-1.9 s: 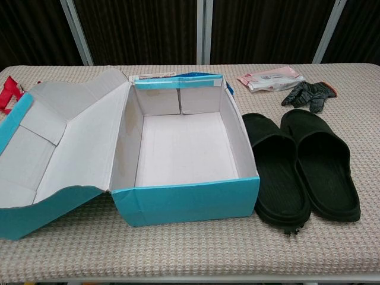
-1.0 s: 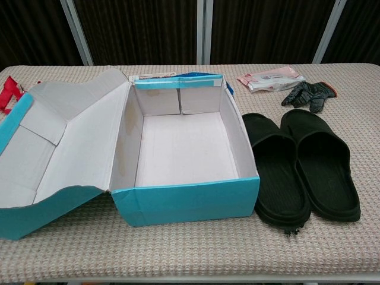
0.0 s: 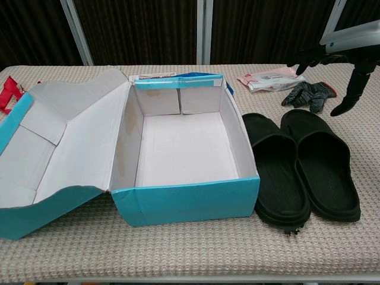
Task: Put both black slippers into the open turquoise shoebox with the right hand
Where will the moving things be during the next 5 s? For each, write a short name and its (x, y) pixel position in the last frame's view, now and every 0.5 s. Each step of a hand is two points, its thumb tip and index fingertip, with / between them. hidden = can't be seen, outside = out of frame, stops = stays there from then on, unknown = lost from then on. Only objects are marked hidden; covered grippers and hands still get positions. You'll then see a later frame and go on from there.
black slipper with frayed heel: (275, 169) (275, 169) (275, 169) (275, 169) (275, 169) (275, 170) (274, 167) (278, 138) (278, 80) (234, 59) (169, 77)
right robot hand: (332, 115)/(288, 65) (302, 131)/(261, 89) (286, 140)/(246, 100) (282, 142)/(244, 105) (282, 144)/(244, 108) (283, 144)/(247, 113) (285, 139)/(253, 113) (291, 110)/(262, 80) (299, 52)/(266, 23) (263, 30)/(231, 3) (200, 54)/(178, 14)

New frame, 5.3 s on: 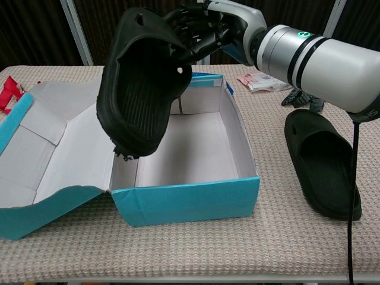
black slipper with frayed heel: (142, 81) (135, 101) (126, 117) (124, 123) (130, 125) (140, 131) (147, 137) stops
right robot hand: (172, 61)/(157, 25) (161, 80)/(146, 47) (153, 95)/(136, 64) (151, 104)/(134, 74) (157, 115)/(141, 84) (166, 123)/(147, 92) (173, 129)/(151, 98) (175, 129)/(151, 97) (173, 128)/(153, 81) (177, 104)/(156, 46) (253, 89)/(223, 32)

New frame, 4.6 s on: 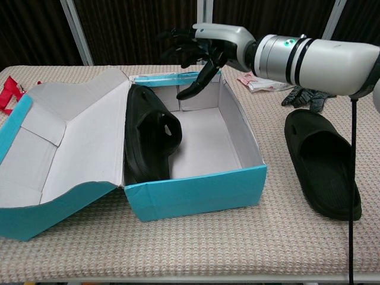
black slipper: (324, 164) (324, 164) (324, 164) (324, 164) (324, 164) (324, 164) (324, 165) (327, 165) (329, 162) (319, 132) (290, 59)
right robot hand: (178, 97)/(156, 39) (272, 87)/(240, 31) (350, 102)/(307, 54) (361, 121)/(317, 83) (343, 131)/(304, 94) (339, 138)/(297, 102) (336, 140)/(294, 107) (337, 138)/(300, 110) (336, 134)/(304, 110) (334, 105)/(301, 75) (314, 29)/(286, 13)

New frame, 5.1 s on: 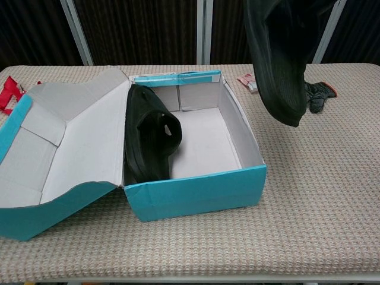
black slipper with frayed heel: (150, 137) (150, 137) (150, 137) (150, 137) (152, 136) (156, 136) (158, 138) (158, 141) stops
black slipper: (283, 43) (236, 71) (209, 93) (199, 110) (197, 120) (200, 126) (201, 131) (203, 126) (205, 128) stops
right robot hand: (309, 13)/(282, 0) (259, 46)/(236, 15) (229, 68)/(207, 33) (215, 87)/(195, 56) (210, 100)/(191, 70) (214, 113)/(194, 82) (214, 118)/(194, 88) (217, 107)/(192, 71) (219, 108)/(194, 61) (202, 70)/(180, 32) (177, 73)/(156, 40)

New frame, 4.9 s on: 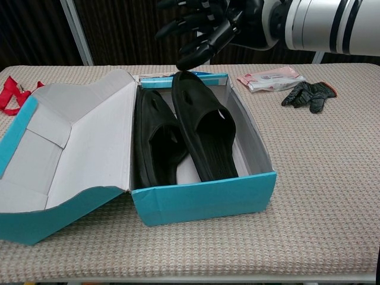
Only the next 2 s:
black slipper: (205, 128) (210, 134) (213, 137) (215, 139) (215, 139)
right robot hand: (177, 66)/(155, 37) (179, 101)/(162, 50) (194, 79)/(172, 39) (205, 62)/(180, 30) outside

